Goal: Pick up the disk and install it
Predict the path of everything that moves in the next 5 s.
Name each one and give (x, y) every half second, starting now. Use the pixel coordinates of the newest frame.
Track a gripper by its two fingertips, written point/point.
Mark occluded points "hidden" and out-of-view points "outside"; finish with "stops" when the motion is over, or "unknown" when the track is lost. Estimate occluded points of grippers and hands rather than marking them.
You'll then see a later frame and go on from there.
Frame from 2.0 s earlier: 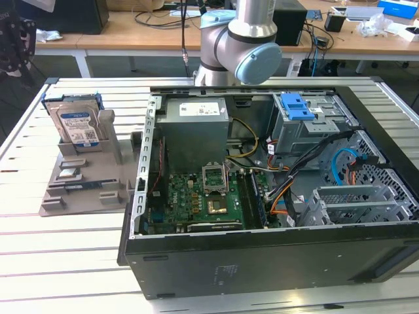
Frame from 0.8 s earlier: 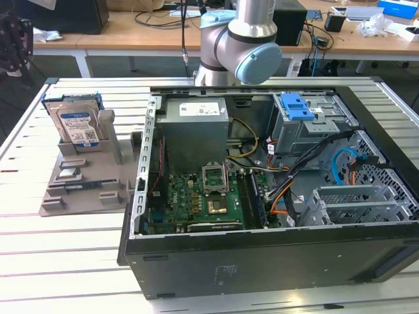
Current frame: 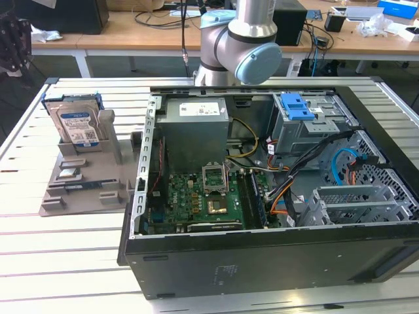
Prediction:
gripper: (27, 86)/(27, 86) (27, 86)/(27, 87) (27, 87)/(27, 87) (27, 87)/(27, 87) (27, 86)/(26, 87) (29, 82)/(24, 91) (30, 79)/(22, 93) (36, 79)/(28, 92) (49, 79)/(42, 92) (53, 83)/(46, 96) (56, 87)/(49, 99)

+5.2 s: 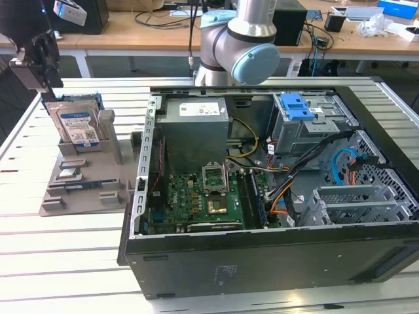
gripper: (57, 89)/(51, 101) (61, 93)/(55, 106) (63, 97)/(57, 110) (66, 103)/(60, 116) (68, 108)/(63, 121) stops

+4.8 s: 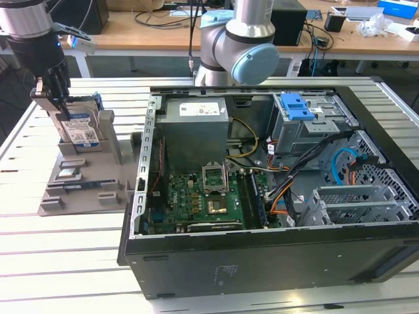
hard disk in blue caddy: (79, 125) (77, 121) (76, 118) (74, 114) (73, 110) (71, 106) (70, 102) (69, 99) (67, 93) (65, 88) (63, 82)
gripper: (68, 112)/(64, 120) (66, 108)/(62, 116) (64, 103)/(60, 111) (62, 99)/(58, 107) (60, 95)/(56, 102) (58, 91)/(54, 98) (56, 87)/(52, 94) (54, 81)/(50, 89) (52, 76)/(47, 84) (49, 71)/(45, 79) (47, 66)/(43, 73)

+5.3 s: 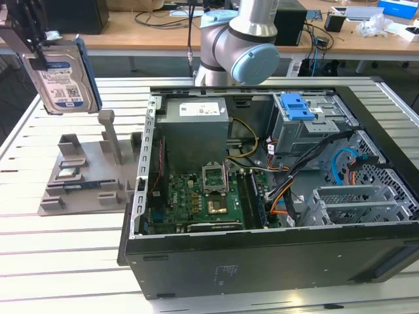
hard disk in blue caddy: (62, 79) (60, 73) (57, 66) (54, 59) (51, 52) (48, 45) (45, 37) (42, 28) (39, 20) (36, 11) (34, 7)
gripper: (46, 62)/(41, 70) (43, 56)/(38, 63) (40, 49)/(35, 57) (36, 41)/(31, 48) (33, 33)/(27, 40) (30, 26)/(24, 32) (25, 16)/(19, 23) (20, 5)/(14, 11) outside/(9, 1) outside outside

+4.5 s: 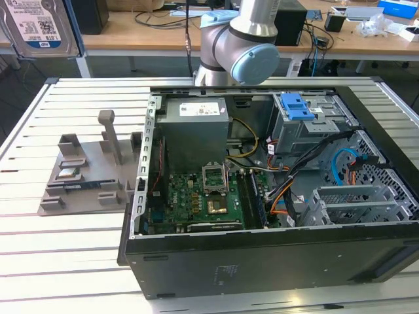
hard disk in blue caddy: (36, 11) (34, 7) (32, 3) (39, 2) (52, 3) (70, 4) (88, 5) (106, 6) (123, 7) (140, 7) (156, 7)

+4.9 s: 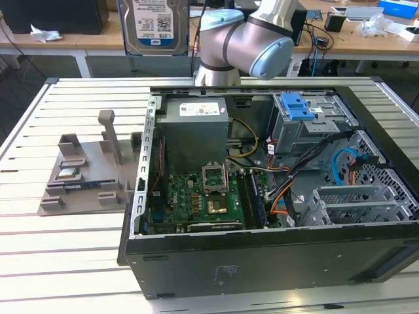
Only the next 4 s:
hard disk in blue caddy: (153, 7) (167, 7) (183, 7) (199, 7) (214, 7) (221, 8) (225, 10) (228, 12) (230, 14)

